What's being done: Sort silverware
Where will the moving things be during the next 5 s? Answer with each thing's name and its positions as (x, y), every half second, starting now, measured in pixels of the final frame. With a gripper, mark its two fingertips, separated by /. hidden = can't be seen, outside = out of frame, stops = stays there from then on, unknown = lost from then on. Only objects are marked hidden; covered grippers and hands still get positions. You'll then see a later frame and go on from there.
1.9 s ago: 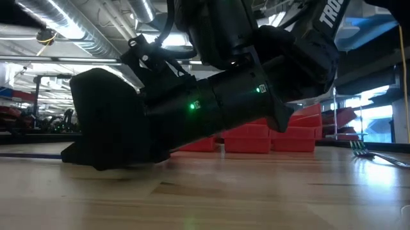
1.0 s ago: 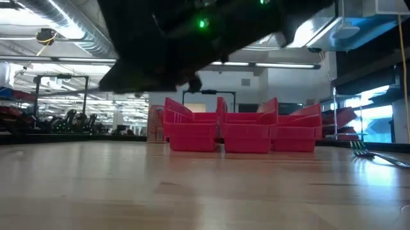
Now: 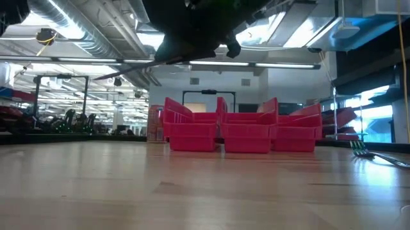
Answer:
table knife: (141, 68) (173, 60) (215, 57) (240, 66) (264, 74) (281, 82) (286, 89) (290, 96) (285, 101) (283, 105) (282, 106)
robot's left gripper: outside outside outside (95, 2)/(95, 2) (97, 4)/(97, 4) (96, 11)/(96, 11) (100, 14)/(100, 14) (104, 18)/(104, 18) (104, 20)/(104, 20) (103, 22)/(103, 22) (101, 30)/(101, 30)
robot's right gripper: (159, 57)/(164, 59) (185, 52)/(190, 53) (231, 46)/(236, 47) (271, 49)/(276, 49) (286, 63)/(291, 63) (295, 71)/(300, 71) (307, 77)/(312, 76) (300, 91)/(305, 90) (290, 94)/(295, 94) (284, 98)/(289, 99) (283, 100)/(288, 100)

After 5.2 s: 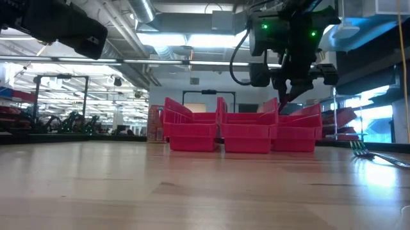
robot's left gripper: (101, 30)/(101, 30) (101, 30)/(101, 30) (101, 30)/(101, 30) (101, 30)/(101, 30) (108, 31)/(108, 31) (137, 21)/(137, 21) (236, 25)/(236, 25) (277, 21)/(277, 21) (276, 27)/(276, 27) (274, 31)/(274, 31) (272, 38)/(272, 38)
robot's right gripper: (283, 100)/(289, 100) (283, 100)/(289, 100) (281, 100)/(291, 100) (287, 85)/(297, 84) (298, 74)/(308, 72) (307, 74)/(316, 74) (361, 84)/(366, 85) (374, 102)/(382, 106) (359, 118)/(369, 120) (363, 127)/(367, 135) (350, 107)/(355, 118)

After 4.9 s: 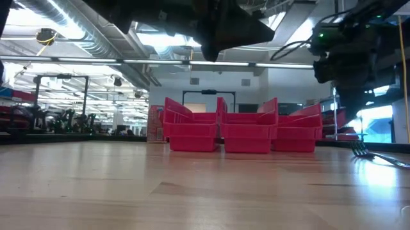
robot's left gripper: (273, 37)/(273, 37) (270, 44)/(270, 44) (265, 58)/(265, 58) (263, 62)/(263, 62) stops
robot's right gripper: (345, 108)/(351, 120) (355, 108)/(357, 125) (337, 125)/(345, 135) (334, 122)/(352, 128) (332, 131)/(354, 139) (339, 138)/(363, 149) (346, 139)/(370, 151) (343, 143)/(365, 158) (341, 143)/(362, 157) (339, 146)/(356, 157) (346, 152)/(353, 157)

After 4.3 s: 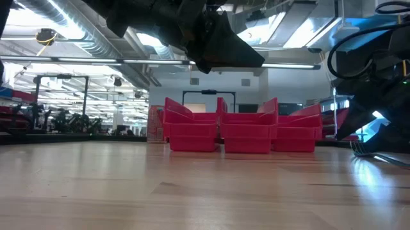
metal fork: (382, 157) (382, 156) (383, 156) (384, 156) (389, 151) (326, 140) (308, 142) (306, 148) (303, 155) stops
robot's left gripper: (262, 65)/(262, 65) (262, 65)/(262, 65) (262, 65)/(262, 65) (262, 65)/(262, 65) (262, 64)/(262, 64) (266, 54)/(266, 54) (265, 59)/(266, 54) (255, 91)/(257, 86) (252, 131)/(254, 127) (254, 129)/(257, 126) (254, 129)/(257, 126)
robot's right gripper: (339, 143)/(358, 157) (343, 150)/(354, 157) (349, 154)/(353, 157) (353, 157)/(353, 157) (344, 146)/(345, 146) (322, 109)/(322, 109) (320, 101)/(320, 101) (320, 101)/(320, 101) (340, 117)/(341, 118) (336, 118)/(345, 127) (337, 148)/(348, 153)

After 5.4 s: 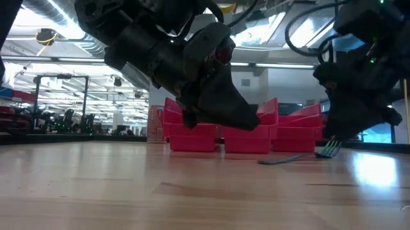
metal fork: (301, 155) (297, 155) (295, 155) (294, 154) (288, 150) (284, 146) (284, 146) (286, 144) (290, 140) (293, 136) (297, 135)
robot's left gripper: (254, 129)/(257, 126) (253, 128)/(256, 126) (253, 128)/(257, 124) (253, 128)/(257, 124) (252, 127)/(256, 124) (251, 128)/(256, 124) (254, 129)/(258, 123) (220, 164)/(223, 159) stops
robot's right gripper: (328, 140)/(336, 145) (313, 119)/(314, 119) (312, 135)/(312, 135) (323, 145)/(323, 145) (327, 148)/(327, 148) (333, 151)/(333, 151) (334, 151)/(334, 151) (338, 153)/(338, 153) (342, 158)/(342, 158) stops

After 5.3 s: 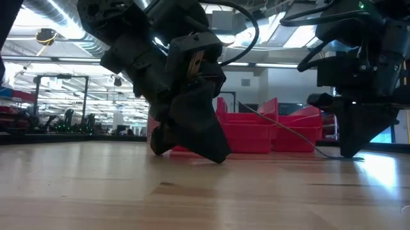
metal fork: (300, 135) (296, 130) (350, 130) (323, 124) (330, 127) (342, 131) (348, 134) (331, 132) (314, 130) (301, 128) (301, 128)
robot's left gripper: (222, 163)/(225, 158) (222, 163)/(225, 158) (219, 164)/(223, 159) (239, 146)/(244, 139) (269, 105)/(281, 77) (259, 122)/(291, 59) (255, 128)/(286, 76) (254, 133)/(283, 82) (254, 133)/(280, 85) (253, 133)/(277, 88) (262, 121)/(281, 83)
robot's right gripper: (348, 160)/(348, 160) (344, 159)/(344, 159) (334, 154)/(334, 154) (339, 157)/(339, 157) (337, 156)/(337, 156) (337, 156)/(337, 156) (329, 152)/(329, 152) (335, 154)/(335, 154) (342, 158)/(342, 158) stops

